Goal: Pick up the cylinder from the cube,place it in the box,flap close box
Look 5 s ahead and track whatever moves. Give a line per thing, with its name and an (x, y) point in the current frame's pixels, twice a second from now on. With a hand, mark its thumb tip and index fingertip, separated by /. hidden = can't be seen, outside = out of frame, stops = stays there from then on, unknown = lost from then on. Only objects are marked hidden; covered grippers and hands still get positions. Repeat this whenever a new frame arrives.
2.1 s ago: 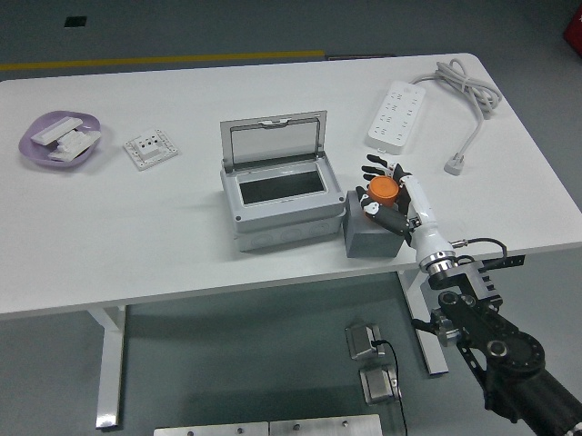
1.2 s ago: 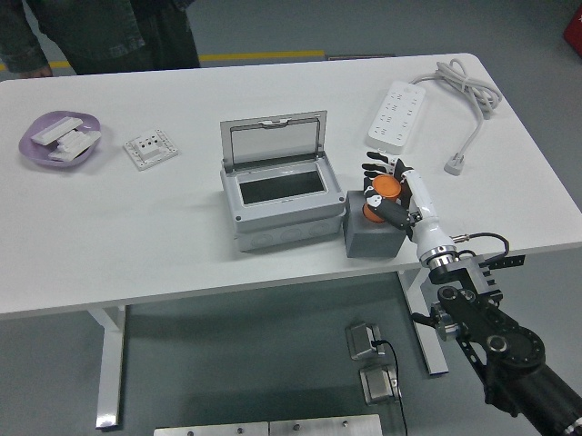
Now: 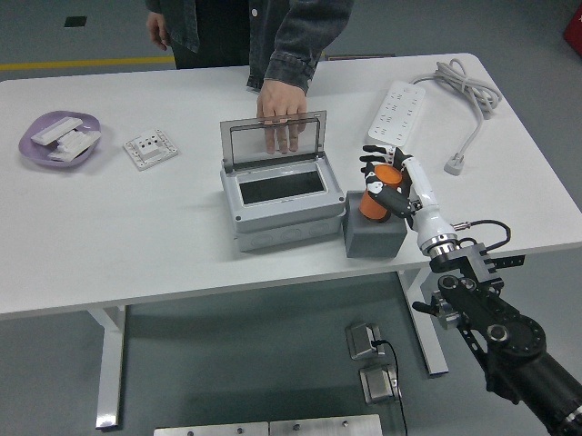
orange cylinder: (381, 192) (350, 158) (309, 163) (299, 169) (292, 184) (288, 189) (299, 186) (309, 183) (301, 182) (281, 188) (276, 194)
white and black robot hand: (368, 164)/(363, 148) (334, 134)/(326, 114) (279, 149)/(267, 138) (264, 157)/(255, 158) (260, 180)/(251, 180) (258, 190)/(245, 183) (260, 173)/(243, 171) (255, 152)/(236, 148) (251, 130)/(235, 119) (255, 115)/(253, 93) (262, 126)/(274, 88)
human hand on the left: (167, 42)/(165, 50) (162, 50)/(154, 57) (163, 48)/(156, 56) (166, 47)/(159, 54) (167, 46)/(160, 53) (167, 46)/(161, 53) (168, 47)/(162, 54) (171, 42)/(166, 49) (176, 32)/(173, 38) (175, 35)/(171, 41) (170, 43)/(165, 49)
human hand on the right: (260, 123)/(270, 153) (259, 109)/(270, 153) (261, 107)/(271, 150) (261, 106)/(271, 150) (262, 105)/(271, 149) (262, 105)/(270, 149) (263, 105)/(271, 148) (291, 115)/(299, 148) (327, 150)/(332, 164) (310, 153)/(313, 166) (289, 115)/(296, 138)

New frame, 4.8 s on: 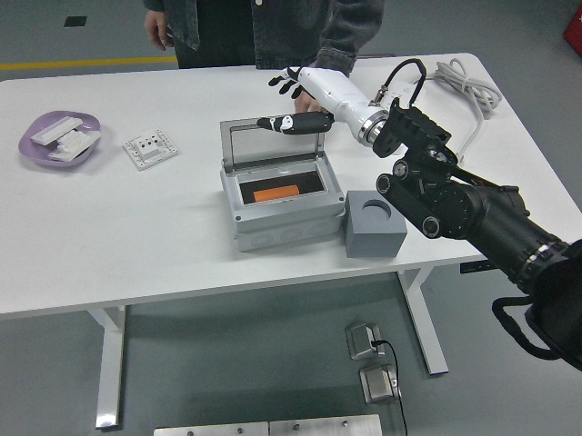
transparent box flap: (274, 140) (274, 140) (274, 143) (275, 154) (276, 163) (277, 166) (277, 168) (280, 177) stops
white and black robot hand: (257, 122)/(269, 84) (270, 133)/(281, 95) (272, 150)/(280, 112) (266, 173)/(271, 132) (264, 193)/(266, 151) (267, 200)/(269, 158) (270, 199)/(274, 157) (271, 207)/(275, 165) (299, 170)/(305, 124) (401, 112)/(416, 70) (556, 91)/(557, 70)
human hand on the left: (170, 44)/(165, 50) (170, 42)/(165, 49) (171, 45)/(166, 51) (171, 45)/(165, 51) (173, 43)/(166, 48) (176, 37)/(171, 43) (176, 35)/(172, 42) (175, 39)/(171, 46) (141, 35)/(139, 41) outside outside
human hand on the right: (296, 113)/(301, 133) (278, 118)/(288, 146) (270, 119)/(281, 151) (271, 116)/(282, 146) (272, 118)/(281, 144) (272, 121)/(282, 149) (271, 123)/(281, 150) (272, 123)/(282, 153) (270, 124)/(285, 136) (67, 80)/(59, 79) outside

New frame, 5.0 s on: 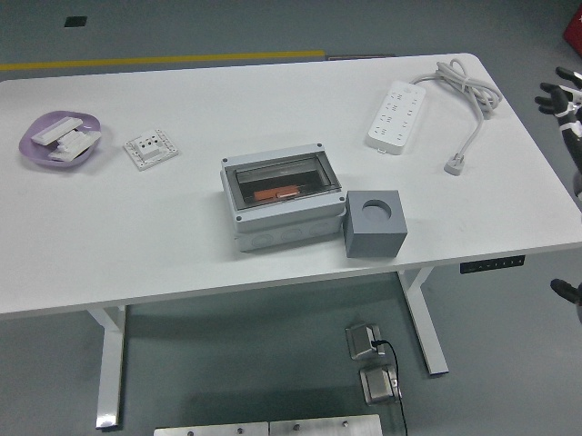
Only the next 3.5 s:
robot's right hand: (553, 84) outside outside outside outside outside outside outside

